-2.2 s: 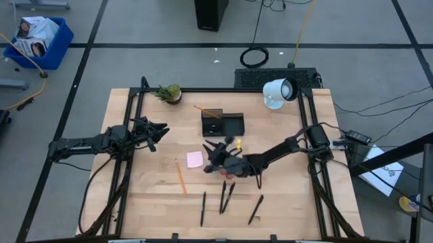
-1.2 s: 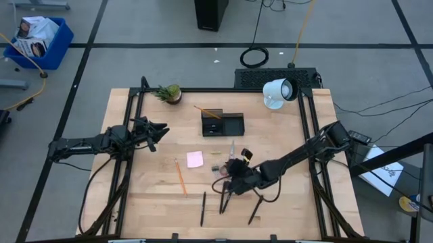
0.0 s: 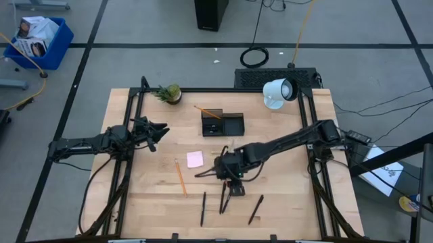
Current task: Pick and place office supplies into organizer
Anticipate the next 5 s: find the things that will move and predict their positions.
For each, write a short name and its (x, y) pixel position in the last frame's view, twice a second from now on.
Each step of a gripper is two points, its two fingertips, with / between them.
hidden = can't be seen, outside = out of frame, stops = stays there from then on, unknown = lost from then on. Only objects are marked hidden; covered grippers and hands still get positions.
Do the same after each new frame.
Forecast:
red-handled scissors: (229, 162) (229, 162) (229, 162) (229, 162) (229, 162) hidden hidden (204, 134) (211, 123) (214, 117) (214, 113)
robot's right gripper: (228, 186)/(227, 178) (225, 184)/(224, 177) (223, 177)/(222, 171) (223, 176)/(222, 170) (223, 176)/(223, 172) (214, 176)/(214, 174) (204, 172)/(204, 170) (198, 145)/(198, 143) (215, 110)/(215, 109) (215, 105)/(215, 105) (215, 102)/(215, 102)

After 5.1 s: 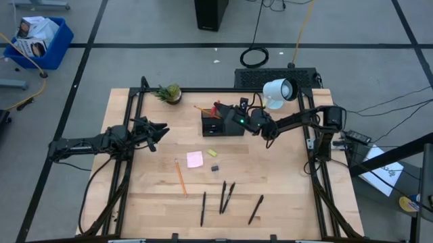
red-handled scissors: (214, 112) (214, 112) (213, 112) (205, 113) stops
robot's right gripper: (215, 102)/(216, 102) (215, 101)/(216, 101) (214, 103)/(216, 103) (212, 108)/(214, 108) (207, 139)/(206, 132) (210, 158)/(212, 151) (217, 155)/(222, 148) (211, 167)/(217, 161) (208, 167)/(215, 161) (211, 164)/(219, 161) (216, 162)/(225, 160)

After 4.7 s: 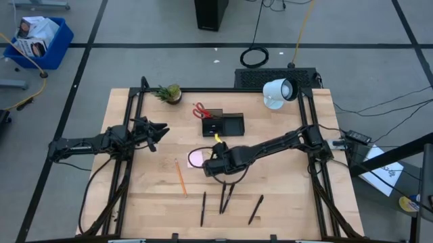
robot's right gripper: (214, 163)/(222, 160) (216, 164)/(224, 161) (211, 165)/(225, 162) (208, 168)/(224, 164) (209, 168)/(225, 164) (211, 169)/(227, 165) (213, 168)/(229, 164) (218, 167)/(234, 163) (217, 166)/(233, 165) (217, 168)/(230, 169) (213, 173)/(227, 179)

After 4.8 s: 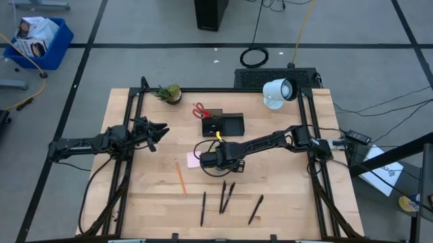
robot's right gripper: (214, 170)/(228, 174) (217, 173)/(230, 178) (220, 168)/(230, 170) (219, 163)/(231, 166) (219, 164)/(227, 165) (219, 164)/(225, 165) (217, 159)/(223, 160) (214, 145)/(220, 145) (212, 134)/(218, 133) (213, 122)/(219, 121) (215, 123)/(221, 121)

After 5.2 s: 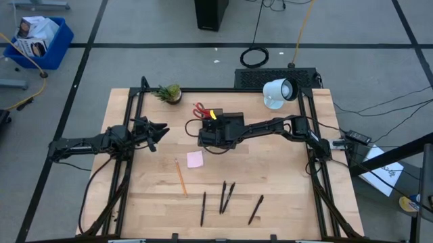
robot's right gripper: (213, 122)/(221, 120) (211, 126)/(223, 123) (215, 143)/(226, 138) (220, 160)/(230, 153) (226, 170)/(238, 170) (235, 177)/(245, 185) (248, 192)/(258, 201) (251, 201)/(261, 211) (253, 197)/(262, 207) (256, 194)/(266, 203) (255, 193)/(265, 201)

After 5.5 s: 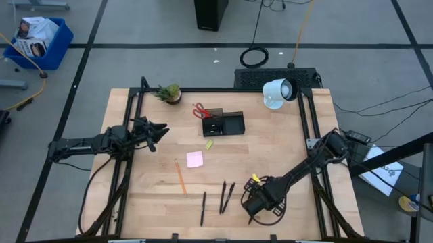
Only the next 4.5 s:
black pen: (256, 209) (256, 209) (253, 207) (250, 195) (246, 183) (243, 172) (237, 158) (228, 139) (231, 125) (233, 110)
robot's right gripper: (256, 193)/(263, 199) (257, 193)/(262, 196) (257, 193)/(259, 194) (254, 185)/(255, 186) (250, 174)/(252, 174) (245, 159)/(247, 160) (235, 143)/(237, 143) (226, 125)/(228, 125) (221, 107)/(223, 107) (215, 97)/(217, 96)

